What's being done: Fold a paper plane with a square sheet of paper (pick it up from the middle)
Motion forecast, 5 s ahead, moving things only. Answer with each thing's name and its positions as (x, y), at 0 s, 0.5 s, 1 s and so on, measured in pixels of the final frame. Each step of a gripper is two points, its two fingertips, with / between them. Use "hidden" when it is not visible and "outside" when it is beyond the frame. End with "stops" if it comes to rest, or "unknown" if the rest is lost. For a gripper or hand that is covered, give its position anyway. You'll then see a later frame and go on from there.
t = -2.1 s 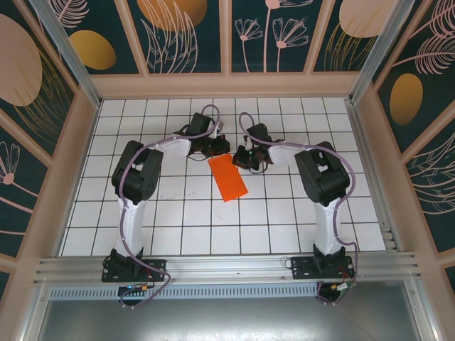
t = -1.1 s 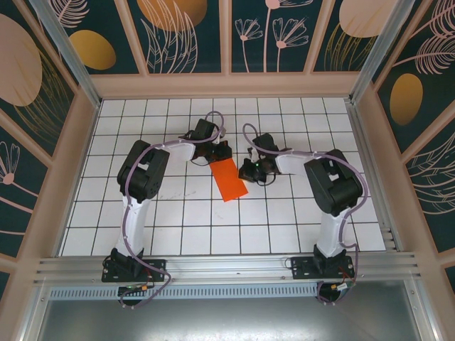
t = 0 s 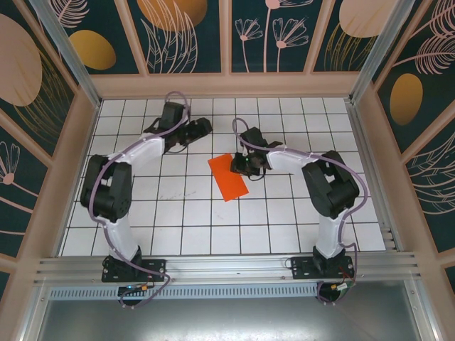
orange folded paper: (228, 178) (225, 185) (220, 189) (220, 189) (225, 183) stops
robot's left gripper: (196, 136)/(210, 128) (177, 161)/(196, 151) (173, 180)/(190, 168) (180, 182)/(194, 169) (192, 190)/(204, 177) (204, 192)/(215, 182) (206, 196)/(218, 186) (210, 199)/(222, 191) (212, 199)/(224, 192) (212, 200)/(224, 192) (215, 198)/(226, 191)
robot's right gripper: (233, 170)/(237, 171) (232, 188)/(237, 190) (214, 163)/(219, 166) (220, 162)/(226, 164) (231, 158)/(236, 160) (231, 161)/(236, 164) stops

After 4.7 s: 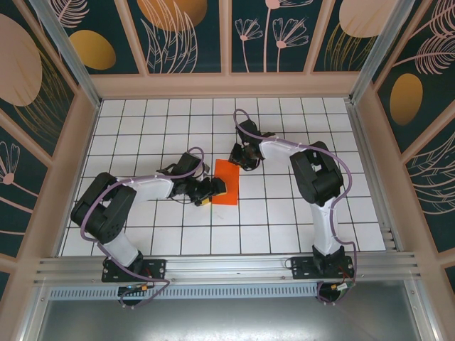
orange folded paper: (226, 183) (226, 183) (221, 178) (216, 175) stops
robot's left gripper: (213, 200)/(225, 192) (217, 197)/(225, 192) (215, 189)/(215, 189) (208, 184)/(208, 184) (210, 187)/(213, 185) (211, 192)/(215, 189) (215, 184)/(220, 181) (216, 184)/(223, 178) (218, 185)/(220, 183) stops
robot's right gripper: (233, 162)/(237, 165) (232, 162)/(237, 165) (229, 153)/(234, 156) (222, 159)/(226, 161) (221, 172)/(224, 173) (221, 177)/(223, 178) (221, 177)/(223, 178) (220, 176)/(225, 177) (225, 171)/(231, 174) (224, 174)/(228, 177) (225, 178)/(226, 178)

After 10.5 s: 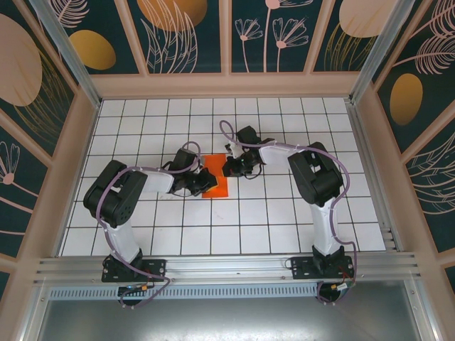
robot's left gripper: (216, 185)/(217, 185) (215, 186)/(216, 185) (216, 185)/(216, 185) (214, 185)/(216, 184) (215, 179)/(216, 178) (213, 180)/(213, 180) (202, 173)/(203, 173) (203, 160)/(203, 160) (211, 176)/(211, 176) stops
robot's right gripper: (224, 175)/(225, 175) (224, 162)/(226, 162) (222, 175)/(222, 175) (223, 178)/(224, 178) (223, 178)/(224, 178) (224, 178)/(224, 178) (224, 178)/(224, 178) (223, 178)/(224, 178) (223, 176)/(223, 176) (222, 173)/(223, 173) (217, 181)/(218, 182)

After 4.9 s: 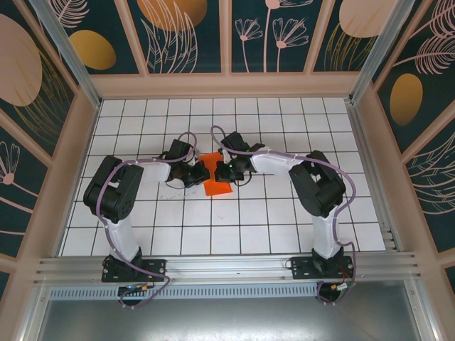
robot's left gripper: (209, 179)/(210, 178) (209, 179)/(209, 179) (209, 179)/(209, 179) (209, 179)/(209, 179) (209, 179)/(209, 179) (209, 179)/(209, 179) (208, 178)/(211, 177) (201, 157)/(214, 149) (193, 170)/(208, 158) (196, 171)/(210, 160) (200, 176)/(212, 166)
robot's right gripper: (217, 180)/(218, 180) (217, 185)/(218, 185) (222, 186)/(223, 186) (231, 191)/(231, 191) (221, 180)/(221, 180) (220, 183)/(220, 183) (234, 186)/(237, 187) (227, 165)/(234, 167) (224, 167)/(229, 168) (223, 171)/(224, 171) (225, 169)/(225, 169)

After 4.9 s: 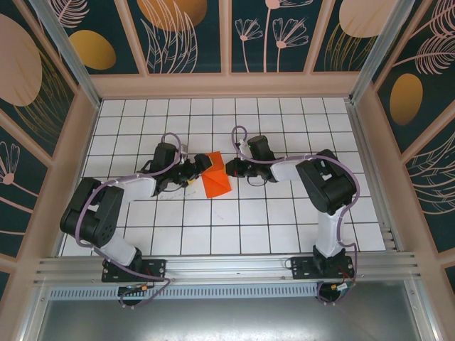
orange folded paper: (214, 175) (214, 175) (214, 174) (214, 172) (213, 170) (193, 145) (162, 141) (172, 150) (185, 157) (187, 160) (188, 164)
robot's left gripper: (198, 176)/(211, 164) (205, 179)/(213, 171) (211, 176)/(215, 171) (215, 170)/(218, 166) (215, 169)/(215, 169) (199, 147)/(199, 147) (169, 147)/(170, 147) (175, 158)/(176, 158) (193, 157)/(208, 158) (176, 145)/(199, 139) (144, 150)/(165, 138)
robot's right gripper: (225, 170)/(225, 170) (225, 169)/(225, 169) (227, 166)/(228, 167) (227, 159)/(233, 161) (231, 153)/(241, 157) (242, 135)/(258, 143) (252, 135)/(270, 148) (265, 138)/(283, 151) (267, 137)/(284, 152) (219, 142)/(231, 149) (185, 147)/(192, 151)

